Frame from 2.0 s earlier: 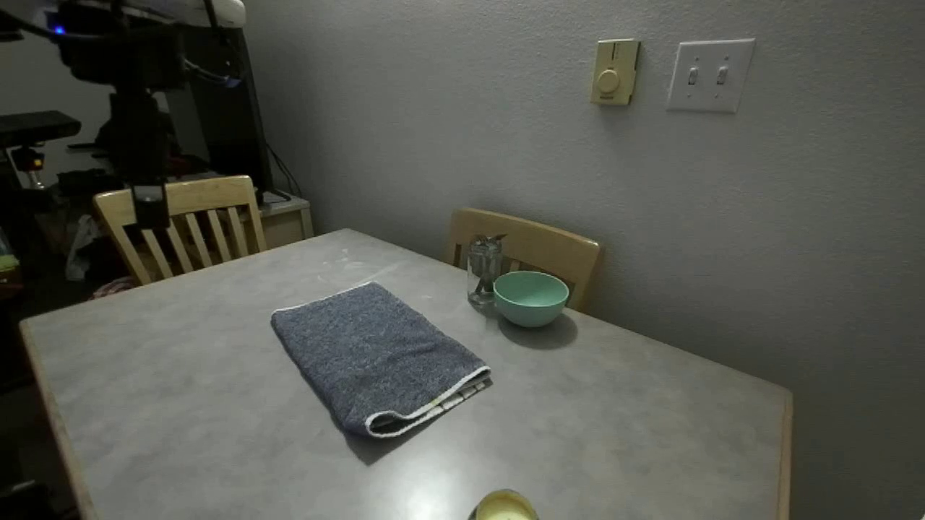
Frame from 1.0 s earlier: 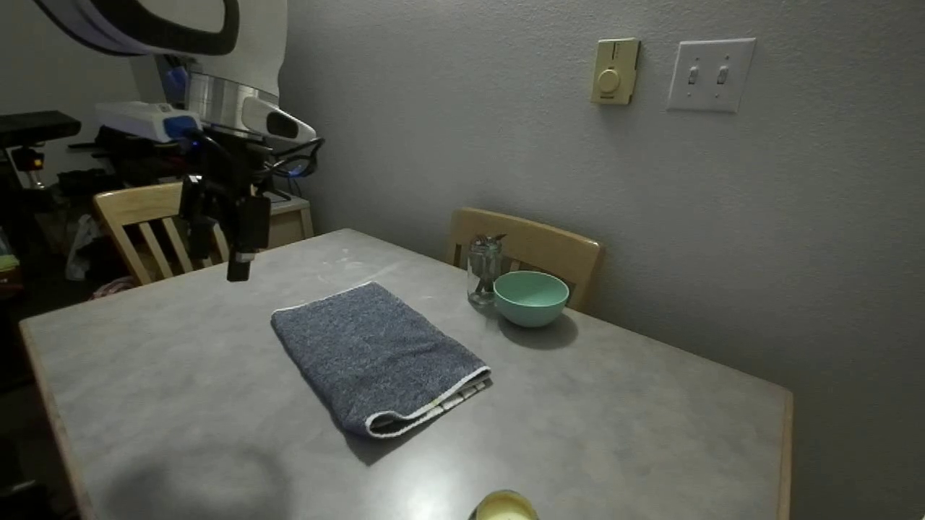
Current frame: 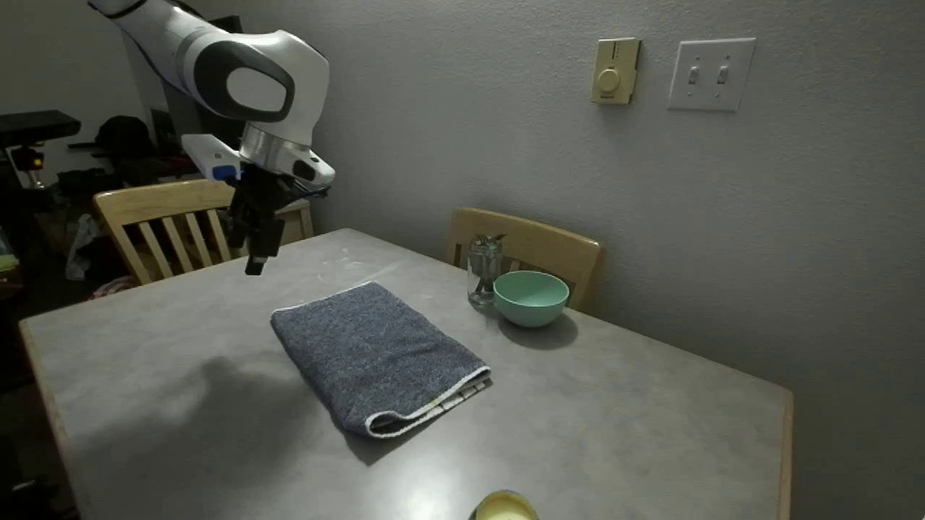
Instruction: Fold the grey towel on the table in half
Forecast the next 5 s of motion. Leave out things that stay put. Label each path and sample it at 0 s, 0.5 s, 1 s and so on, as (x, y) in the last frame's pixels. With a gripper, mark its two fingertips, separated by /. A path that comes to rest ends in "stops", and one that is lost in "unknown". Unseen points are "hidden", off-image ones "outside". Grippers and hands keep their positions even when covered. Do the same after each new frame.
gripper: (255, 272)/(237, 248) (257, 272)/(241, 248) (275, 281)/(262, 262) (305, 287)/(286, 276) (311, 286)/(290, 277) (333, 279)/(307, 281) (342, 283)/(320, 285) (336, 298)/(326, 292) (334, 296)/(324, 287) (335, 304)/(320, 295) (337, 302)/(320, 295)

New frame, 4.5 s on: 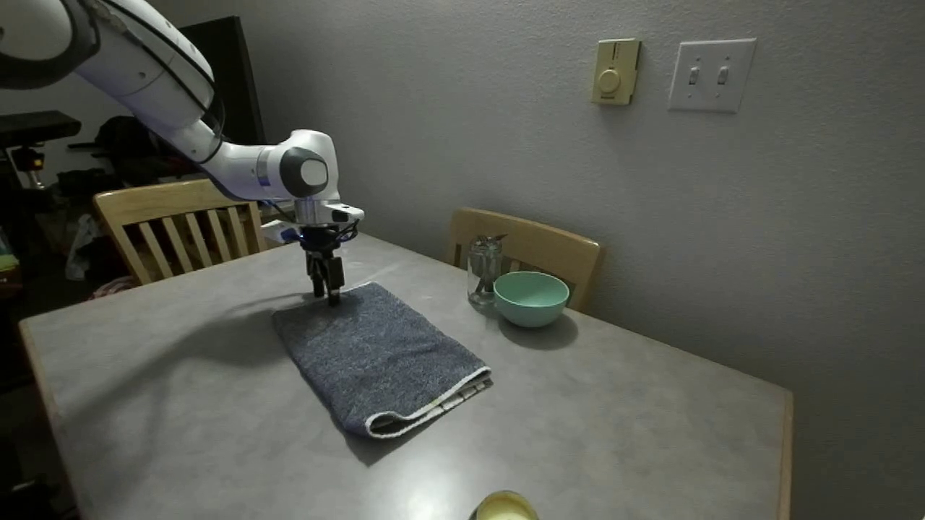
grey towel: (377, 355) (377, 355) (377, 355) (377, 355) (378, 357) (376, 354) (365, 343) (354, 333) (350, 328) (349, 323) (347, 319)
gripper: (335, 303)/(320, 294) (337, 302)/(320, 295) (340, 299)/(322, 299) (343, 297)/(326, 301) (339, 304)/(331, 305) (334, 307)/(332, 308) (321, 299)/(318, 300) (310, 289)/(307, 290) (310, 277)/(307, 278) (315, 255)/(312, 255) (325, 249)/(322, 250)

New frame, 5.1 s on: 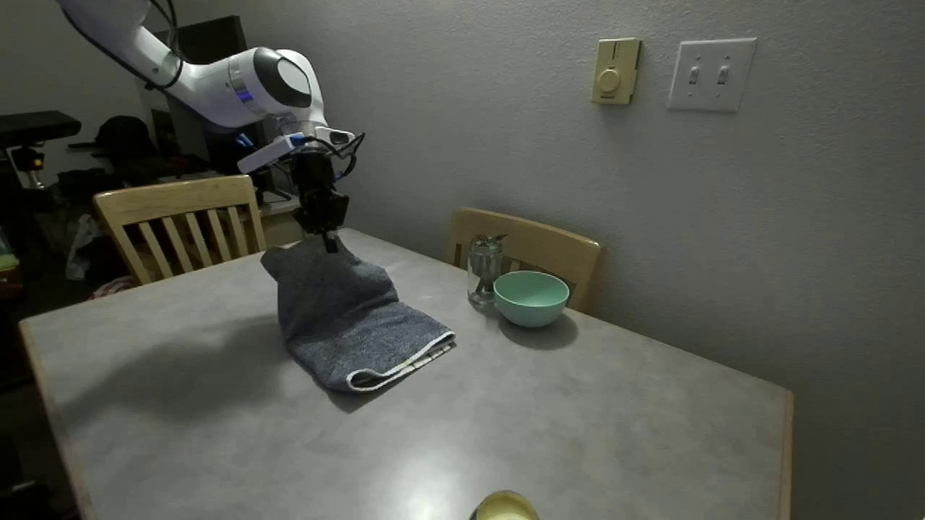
grey towel: (347, 318) (357, 327) (366, 337) stops
gripper: (333, 251)/(330, 252) (370, 281)/(367, 282) (372, 300)/(369, 301) (386, 302)/(367, 308) (380, 268)/(353, 288) (325, 193)/(311, 230) (327, 238)/(324, 249) (342, 295)/(342, 295) (349, 293)/(349, 293) (337, 304)/(337, 304) (339, 304)/(339, 305)

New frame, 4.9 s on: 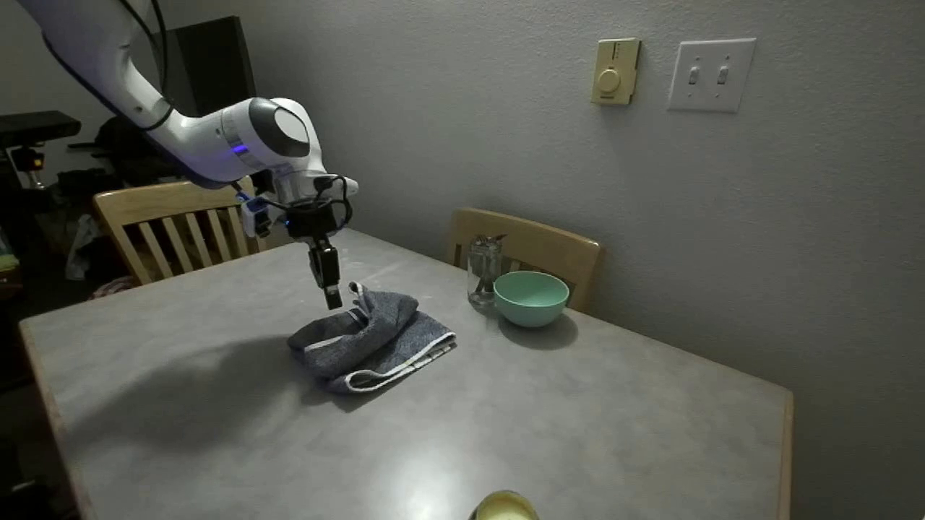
grey towel: (371, 341) (371, 341) (371, 341) (371, 341) (371, 341) (371, 341) (372, 341) (372, 343) (368, 341) (365, 332) (352, 322)
gripper: (337, 306)/(337, 306) (345, 305)/(345, 305) (353, 306)/(353, 306) (327, 297)/(327, 297) (329, 263)/(329, 263) (348, 286)/(348, 286) (354, 307)/(354, 306) (339, 326)/(339, 326) (323, 337)/(323, 337) (329, 316)/(329, 316) (323, 297)/(322, 297)

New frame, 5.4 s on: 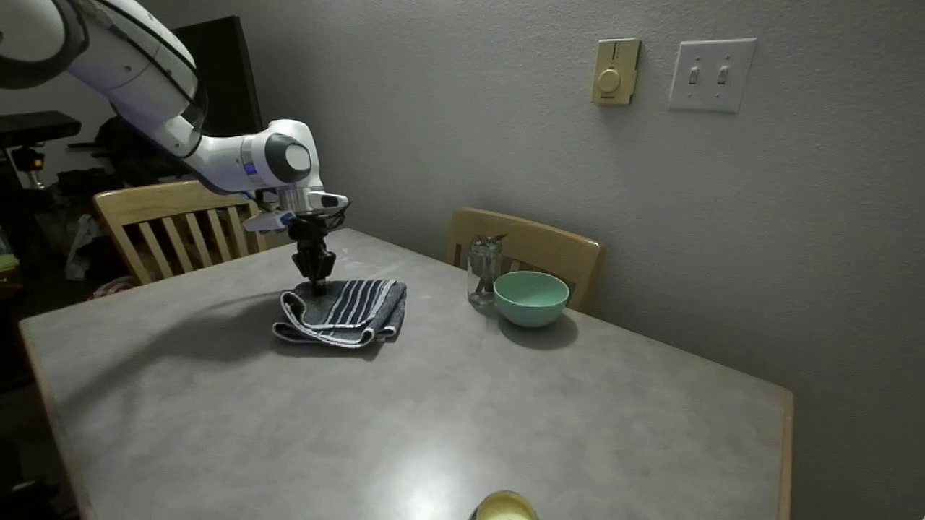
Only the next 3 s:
grey towel: (343, 313) (341, 313) (332, 312) (318, 321) (310, 328) stops
gripper: (321, 293)/(321, 293) (320, 289)/(320, 289) (302, 296)/(302, 296) (275, 315)/(275, 314) (262, 328)/(261, 328) (279, 303)/(269, 302) (298, 271)/(271, 271)

